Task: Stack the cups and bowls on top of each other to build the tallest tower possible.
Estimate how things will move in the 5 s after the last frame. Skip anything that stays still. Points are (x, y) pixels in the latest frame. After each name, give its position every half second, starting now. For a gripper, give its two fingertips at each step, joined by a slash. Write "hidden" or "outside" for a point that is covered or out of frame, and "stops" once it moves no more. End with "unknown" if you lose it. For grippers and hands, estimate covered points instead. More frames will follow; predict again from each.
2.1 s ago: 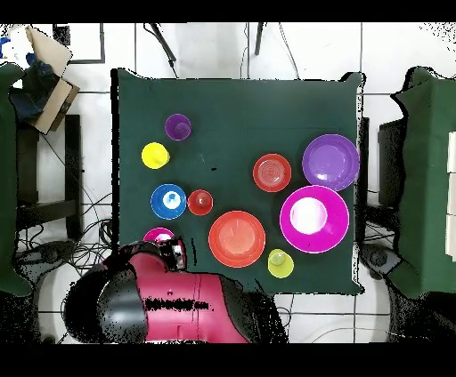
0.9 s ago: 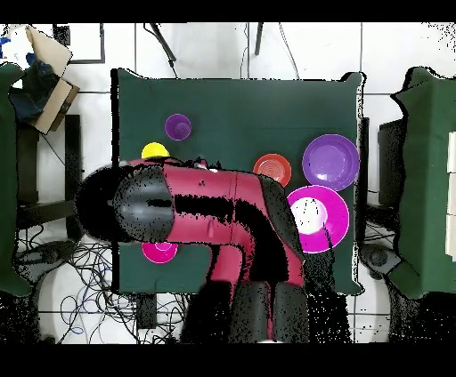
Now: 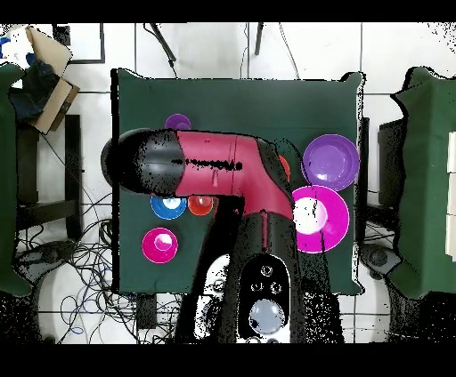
gripper: (186, 153)/(204, 152) (184, 149)/(200, 148) (180, 149)/(196, 147) (178, 151)/(194, 149) (178, 152)/(194, 150) (184, 153)/(200, 151) (182, 154)/(199, 152) (174, 160)/(190, 158) (173, 162)/(189, 160) (173, 173)/(189, 172) (174, 182)/(189, 180)

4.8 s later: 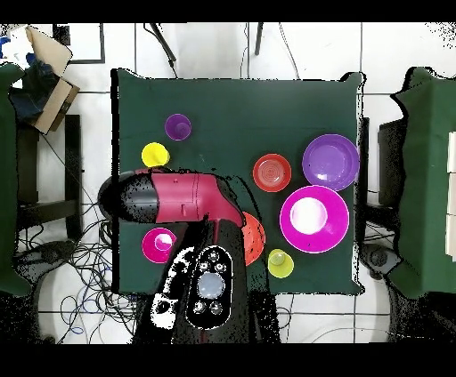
gripper: (174, 175)/(189, 174) (174, 183)/(189, 181) (173, 183)/(188, 182) (173, 187)/(187, 185) (174, 196)/(187, 194) (174, 201)/(188, 199) (173, 201)/(187, 199) (172, 210)/(186, 208) (175, 215)/(189, 213) (176, 216)/(189, 215) (176, 226)/(189, 225)

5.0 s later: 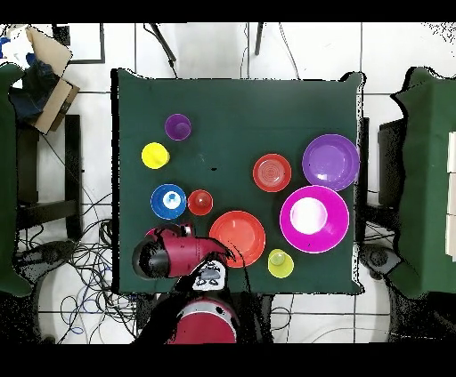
small pink bowl: (160, 245) (158, 247) (157, 248) (157, 248) (157, 248) (157, 248) (157, 248) (157, 248) (160, 251) (163, 260) (159, 261)
gripper: (176, 224)/(189, 223) (174, 233)/(187, 231) (160, 238)/(174, 236) (148, 238)/(162, 236) (158, 238)/(172, 236) (164, 241)/(178, 240) (168, 245)/(181, 244) (168, 251)/(181, 251) (169, 255)/(182, 255) (170, 259)/(182, 259) (166, 260)/(179, 259)

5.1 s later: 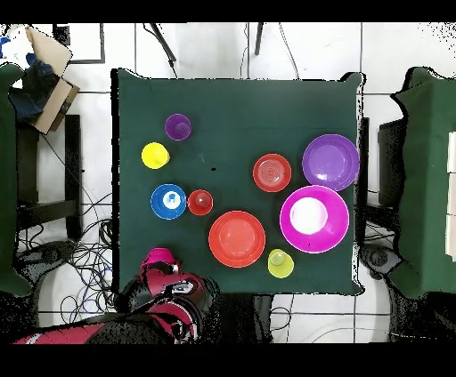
small pink bowl: (158, 261) (153, 253) (150, 246) (152, 240) (166, 221) (188, 198) (211, 180) (232, 176) (242, 187) (237, 199) (227, 208)
gripper: (166, 260)/(178, 260) (166, 258)/(172, 258) (164, 252)/(164, 252) (166, 249)/(166, 249) (181, 230)/(181, 230) (206, 207)/(206, 207) (229, 190)/(229, 190) (252, 187)/(252, 187) (264, 196)/(264, 196) (256, 207)/(256, 207) (242, 214)/(242, 214)

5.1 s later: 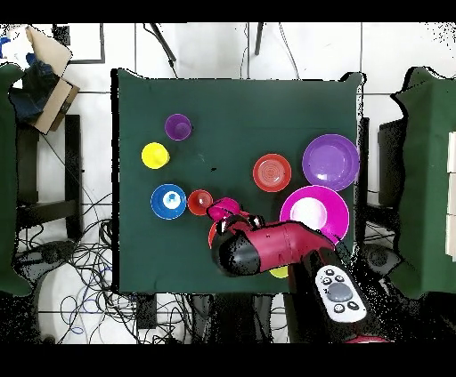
small pink bowl: (224, 210) (228, 215) (235, 218) (240, 224) (237, 234) (237, 239) (241, 239) (244, 238) (246, 240) stops
gripper: (240, 216)/(240, 216) (244, 223)/(244, 223) (252, 225)/(252, 225) (257, 231)/(257, 231) (252, 239)/(252, 239) (247, 249)/(253, 248) (244, 251)/(257, 250) (244, 251)/(257, 250) (246, 244)/(260, 243) (240, 240)/(254, 239) (216, 234)/(230, 232)

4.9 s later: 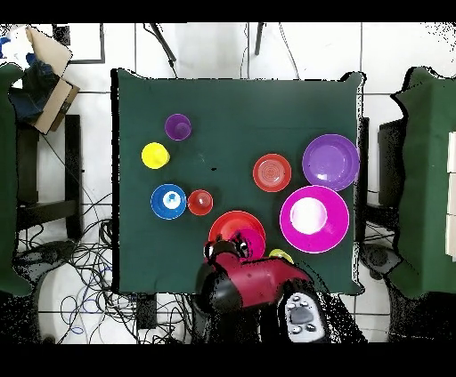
gripper: (222, 234)/(236, 233) (187, 232)/(201, 230) (172, 235)/(185, 233) (174, 234)/(188, 232) (172, 233)/(186, 232) (169, 233)/(182, 231) (170, 232)/(183, 231) (169, 232)/(182, 231) (162, 231)/(174, 230) (158, 224)/(171, 223) (155, 209)/(168, 209)

